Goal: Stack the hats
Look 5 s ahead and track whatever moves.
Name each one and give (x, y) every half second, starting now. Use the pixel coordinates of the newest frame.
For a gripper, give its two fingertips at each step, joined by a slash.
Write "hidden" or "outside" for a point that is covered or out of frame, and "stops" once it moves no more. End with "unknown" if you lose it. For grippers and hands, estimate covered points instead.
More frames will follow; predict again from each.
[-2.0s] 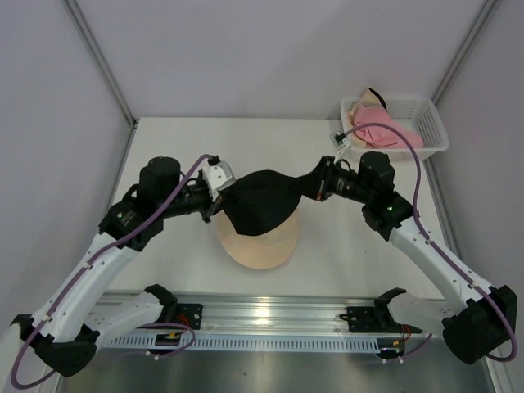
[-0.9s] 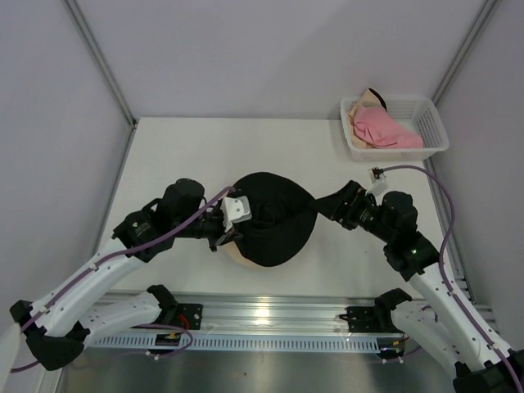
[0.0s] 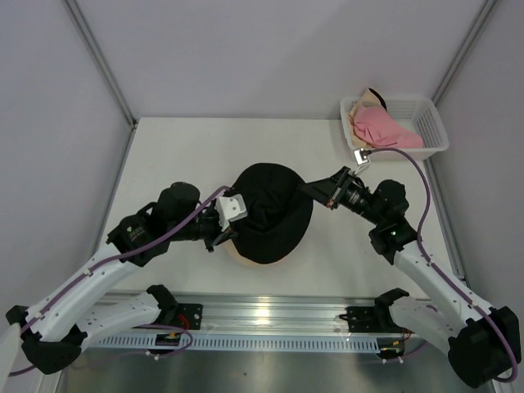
robot's left gripper: (241, 233)/(241, 233) (244, 229)/(244, 229) (216, 203)/(239, 225) (204, 205)/(223, 196) (222, 201)/(233, 195) (228, 205)/(233, 203) (230, 203)/(230, 203) (223, 202)/(231, 201) (229, 201)/(232, 202) (233, 203)/(233, 203) (216, 187)/(216, 187)
robot's right gripper: (299, 185)/(299, 185) (307, 198)/(307, 198) (304, 200)/(304, 200) (297, 208)/(297, 208) (295, 210)/(295, 210) (291, 210)/(291, 210) stops

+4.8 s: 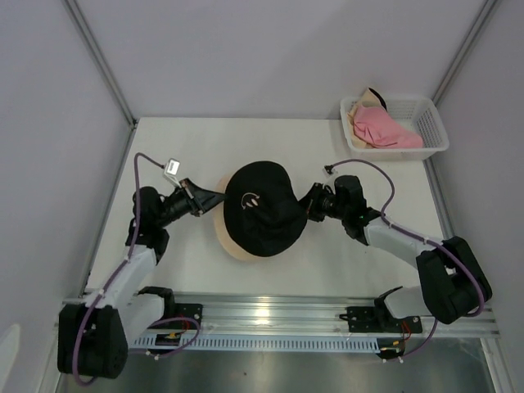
black bucket hat: (263, 210) (254, 210) stops
robot's left gripper: (226, 194)/(226, 194) (208, 200)/(208, 200) (208, 209)/(208, 209) (197, 225)/(197, 225) (192, 177)/(212, 176) (222, 170)/(234, 172) (232, 174)/(235, 174) (228, 184)/(228, 184) (216, 194)/(216, 194) (213, 204)/(213, 204) (213, 206)/(213, 206)
robot's right gripper: (288, 209)/(288, 209) (289, 207)/(289, 207) (279, 209)/(279, 209) (284, 206)/(291, 209) (291, 196)/(307, 199) (297, 205)/(313, 209) (297, 207)/(311, 212) (296, 218)/(308, 227) (296, 209)/(305, 216) (291, 210)/(299, 216) (289, 204)/(295, 212)

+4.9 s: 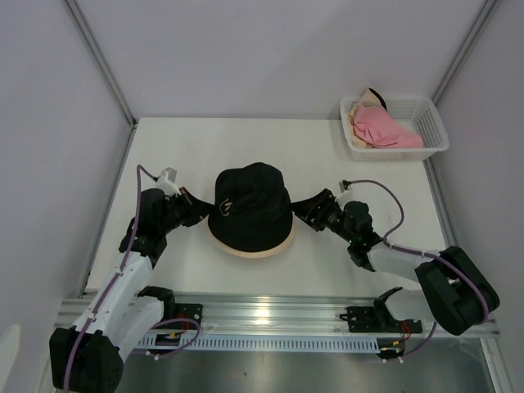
robot's left gripper: (213, 206)/(213, 206) (213, 207)/(213, 207) (212, 208)/(212, 208) (205, 213)/(205, 213) (206, 214)/(206, 214) (182, 191)/(201, 184) (202, 185)/(215, 178) (212, 191)/(216, 188) (212, 195)/(212, 195) (219, 212)/(219, 212) (215, 209)/(215, 209)
robot's right gripper: (289, 204)/(295, 211) (285, 207)/(290, 217) (283, 213)/(283, 213) (292, 213)/(292, 213) (283, 218)/(283, 218) (289, 202)/(289, 202) (278, 199)/(279, 199) (279, 198)/(279, 198) (280, 196)/(281, 197) (282, 194)/(283, 194) (283, 192)/(286, 192)

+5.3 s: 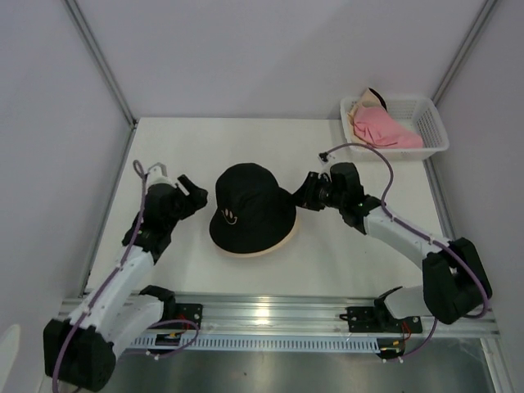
robot's left gripper: (188, 201)/(205, 191) (201, 229)/(210, 217) (210, 219)/(213, 213) (214, 211)/(214, 211) (221, 187)/(221, 187) (224, 184)/(224, 184) (224, 183)/(224, 183) (222, 185)/(222, 185) (211, 192)/(211, 192) (210, 200)/(210, 200) (212, 201)/(212, 201)
robot's right gripper: (288, 199)/(290, 200) (295, 215)/(297, 216) (298, 213)/(302, 215) (299, 198)/(306, 201) (294, 195)/(302, 199) (287, 205)/(295, 209) (279, 211)/(286, 214) (279, 218)/(286, 222) (283, 216)/(289, 224) (286, 217)/(292, 225) (285, 219)/(287, 221)

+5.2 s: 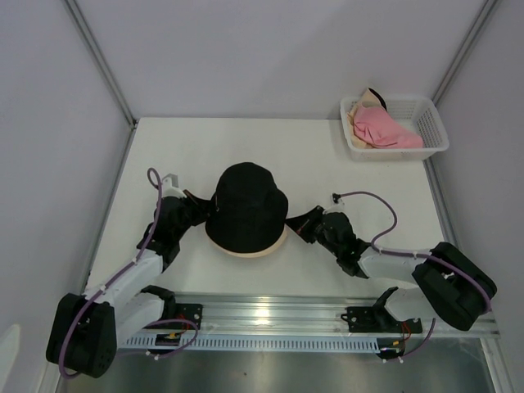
robot's left gripper: (212, 202)/(212, 202) (209, 210)/(209, 210) (177, 199)/(199, 188) (170, 182)/(197, 173) (174, 183)/(201, 174) (177, 181)/(204, 173) (178, 178)/(205, 170) (179, 177)/(205, 169) (176, 177)/(203, 169) (178, 178)/(204, 170) (181, 178)/(207, 170)
robot's right gripper: (286, 220)/(286, 220) (290, 232)/(290, 232) (333, 139)/(354, 148) (348, 116)/(372, 113) (353, 124)/(376, 116) (358, 120)/(380, 112) (359, 120)/(360, 119) (365, 107)/(365, 107) (372, 115)/(388, 113) (368, 143)/(384, 140) (381, 135)/(381, 135)

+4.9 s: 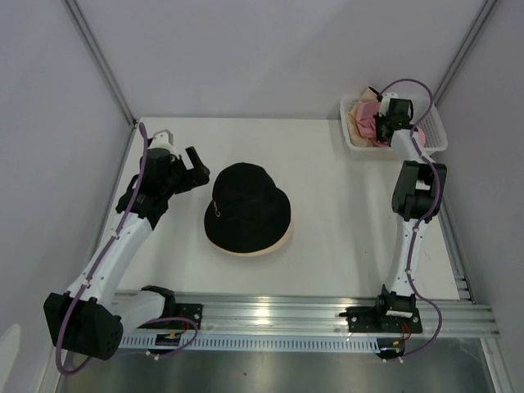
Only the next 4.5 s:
pink bucket hat: (386, 125) (382, 77) (316, 93) (242, 134) (248, 129) (250, 130) (250, 143) (257, 183) (245, 188) (246, 190)
robot's left gripper: (181, 178)/(207, 170) (177, 159)/(205, 153) (185, 146)/(211, 156) (193, 157)/(218, 160) (222, 156)/(240, 155) (237, 149)/(237, 149) (227, 153)/(227, 153) (209, 185)/(209, 185) (184, 179)/(200, 170) (207, 193)/(220, 183)
robot's right gripper: (381, 136)/(381, 136) (388, 92)/(388, 92) (316, 85)/(316, 85) (258, 142)/(258, 142) (260, 138)/(260, 138) (268, 138)/(268, 138) (267, 142)/(267, 142) (275, 173)/(275, 173) (263, 176)/(263, 176) (258, 179)/(258, 179)

